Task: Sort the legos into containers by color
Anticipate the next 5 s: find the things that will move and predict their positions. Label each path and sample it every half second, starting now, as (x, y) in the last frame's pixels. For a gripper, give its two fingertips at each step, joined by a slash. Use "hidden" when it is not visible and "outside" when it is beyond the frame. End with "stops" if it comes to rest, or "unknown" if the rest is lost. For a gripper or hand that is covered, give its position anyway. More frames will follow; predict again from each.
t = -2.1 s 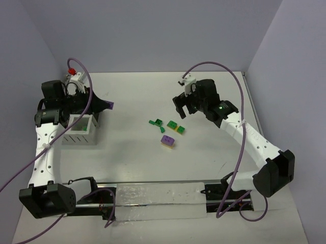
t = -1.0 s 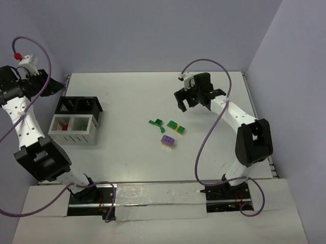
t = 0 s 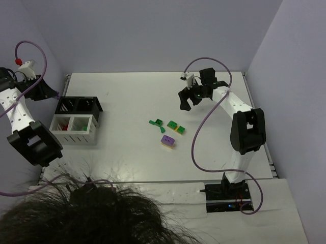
small purple lego brick: (56, 95) (61, 97) (63, 99) (70, 106) hidden hidden hidden hidden hidden hidden hidden
rounded purple lego brick: (168, 140) (168, 140) (168, 140) (168, 140) (168, 140) (168, 140) (168, 140) (168, 140) (167, 141) (154, 116) (134, 98)
short yellow lego plate: (167, 144) (167, 144) (167, 144) (167, 144) (167, 144) (167, 144) (167, 144) (167, 144) (166, 145) (151, 119) (128, 102)
robot's left gripper: (55, 94)/(57, 93) (59, 95)/(62, 95) (61, 97)/(64, 97) (64, 100)/(70, 100) (68, 102)/(74, 102) (71, 103)/(79, 104) (74, 107)/(81, 108) (73, 107)/(81, 109) (74, 108)/(82, 109) (94, 106)/(98, 109) (111, 106)/(113, 109)
robot's right gripper: (181, 108)/(190, 99) (180, 106)/(189, 97) (181, 108)/(189, 99) (181, 108)/(189, 99) (178, 114)/(185, 104) (178, 131)/(182, 119) (175, 145)/(179, 132) (165, 147)/(170, 135) (165, 144)/(167, 139) (150, 102)/(153, 98) (131, 100)/(132, 98)

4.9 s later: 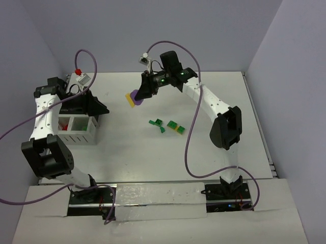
rounded purple lego brick: (137, 97) (127, 102) (125, 103) (128, 100) (143, 93) (142, 93) (137, 90) (126, 96) (121, 101) (119, 105) (116, 104)
short yellow lego plate: (130, 100) (121, 106) (118, 107) (109, 105) (80, 99) (81, 99) (89, 110) stops
robot's left gripper: (107, 107)/(109, 110) (115, 101)/(116, 106) (118, 102)/(118, 105) (108, 103)/(109, 105) (73, 93)/(78, 93) (77, 95)/(82, 95) (79, 97)/(89, 98) (107, 93)/(111, 99) (114, 97)/(115, 105) (115, 98)/(116, 106) (116, 101)/(116, 105)
robot's right gripper: (134, 99)/(136, 97) (126, 104)/(126, 102) (123, 106)/(123, 103) (128, 100)/(129, 98) (141, 96)/(143, 93) (141, 95)/(143, 92) (135, 92)/(137, 89) (125, 99)/(125, 95) (120, 104)/(119, 100) (117, 108)/(116, 104) (117, 108)/(116, 104)

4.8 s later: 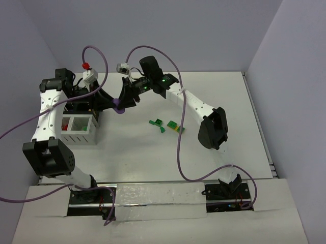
rounded purple lego brick: (119, 106) (111, 101) (76, 99) (64, 100) (66, 102) (66, 106) (65, 108) (65, 108) (65, 108) hidden hidden
long yellow lego plate: (176, 129) (176, 129) (176, 129) (176, 129) (176, 129) (176, 129) (176, 129) (176, 129) (175, 129) (165, 117) (150, 99)
larger green lego brick: (172, 125) (172, 125) (172, 125) (172, 125) (172, 125) (172, 125) (172, 125) (172, 125) (172, 125) (163, 112) (150, 94)
small green lego brick: (181, 130) (181, 130) (181, 130) (181, 130) (181, 130) (181, 130) (181, 130) (181, 130) (181, 130) (171, 119) (155, 104)
robot's left gripper: (116, 101)/(116, 105) (107, 96)/(109, 99) (62, 89)/(68, 89) (55, 97)/(61, 97) (59, 99)/(65, 99) (58, 100)/(68, 100) (69, 89)/(80, 90) (70, 88)/(81, 89) (70, 89)/(81, 90) (77, 88)/(88, 90) (122, 90)/(127, 95)
robot's right gripper: (117, 108)/(116, 104) (125, 107)/(126, 98) (149, 105)/(154, 97) (151, 105)/(157, 96) (154, 105)/(162, 96) (167, 116)/(175, 107) (176, 121)/(183, 113) (170, 128)/(175, 121) (170, 128)/(174, 122) (169, 127)/(172, 123) (148, 91)/(150, 90)

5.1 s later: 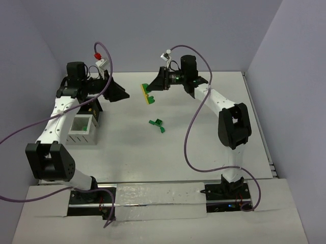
long yellow lego plate: (145, 94) (138, 90) (138, 92) (138, 93) (131, 97) (124, 93) (119, 93) (121, 95) (126, 98) stops
larger green lego brick: (146, 88) (140, 84) (139, 85) (139, 86) (166, 94) (184, 120) (186, 125) stops
small green lego brick: (151, 100) (144, 97) (144, 98) (143, 99) (136, 104) (130, 99) (124, 98) (127, 101) (131, 104) (132, 104) (136, 103)
robot's left gripper: (125, 90)/(129, 95) (133, 88)/(136, 91) (136, 86)/(137, 88) (137, 88)/(138, 89) (131, 93)/(132, 94) (124, 88)/(126, 89) (118, 87)/(120, 88) (120, 91)/(122, 92) (127, 94)/(128, 95) stops
robot's right gripper: (146, 89)/(147, 89) (140, 84)/(140, 84) (139, 86)/(139, 86) (139, 86)/(139, 86) (165, 90)/(168, 89) (183, 123)/(187, 120) (182, 129)/(190, 121) (152, 96)/(156, 90) (133, 98)/(133, 96) (132, 103)/(131, 101) (132, 104)/(132, 103)

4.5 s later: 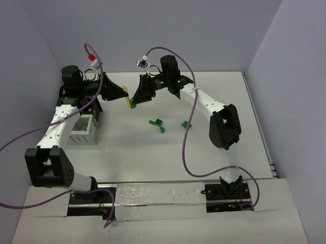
long yellow lego plate: (127, 98) (126, 99) (126, 101) (112, 95) (89, 94) (86, 100) (87, 106) (88, 109) (88, 109) hidden hidden
small green lego brick: (132, 104) (136, 103) (140, 102) (147, 101) (150, 102) (151, 102) (150, 100) (144, 97) (130, 92) (126, 98) (125, 101)
robot's left gripper: (127, 92)/(128, 93) (127, 92)/(128, 93) (126, 96)/(127, 97) (113, 92)/(116, 93) (82, 89)/(88, 89) (79, 93)/(85, 92) (78, 97)/(86, 96) (90, 93)/(99, 93) (112, 92)/(119, 99) (119, 93)/(125, 106) (124, 97)/(128, 110)
robot's right gripper: (132, 103)/(131, 101) (132, 104)/(132, 103) (137, 104)/(137, 103) (147, 102)/(148, 100) (150, 103)/(152, 101) (151, 103)/(153, 101) (150, 101)/(152, 99) (144, 99)/(146, 96) (129, 93)/(130, 92) (126, 98)/(126, 98) (125, 103)/(125, 103)

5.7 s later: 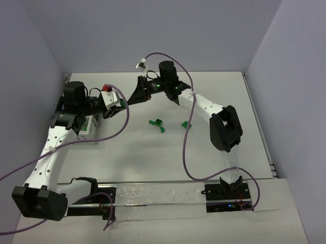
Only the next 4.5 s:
larger green lego brick: (186, 125) (186, 125) (186, 125) (186, 125) (186, 125) (186, 125) (183, 123) (176, 118) (169, 114) (163, 108)
small green lego brick: (123, 104) (106, 111) (85, 125) (84, 127) (84, 128) hidden hidden hidden (84, 128) hidden
robot's left gripper: (124, 101)/(126, 107) (102, 107)/(107, 110) (83, 122)/(88, 122) (79, 123)/(85, 122) (74, 114)/(85, 114) (136, 105)/(144, 110) (145, 97)/(153, 101) (144, 95)/(152, 98) (125, 95)/(133, 95) (130, 98)/(138, 100)
robot's right gripper: (127, 103)/(129, 102) (165, 90)/(175, 84) (185, 109)/(196, 101) (184, 111)/(196, 103) (184, 108)/(197, 101) (194, 108)/(208, 103) (185, 126)/(197, 118) (184, 128)/(191, 122) (176, 126)/(180, 124) (161, 102)/(165, 106)

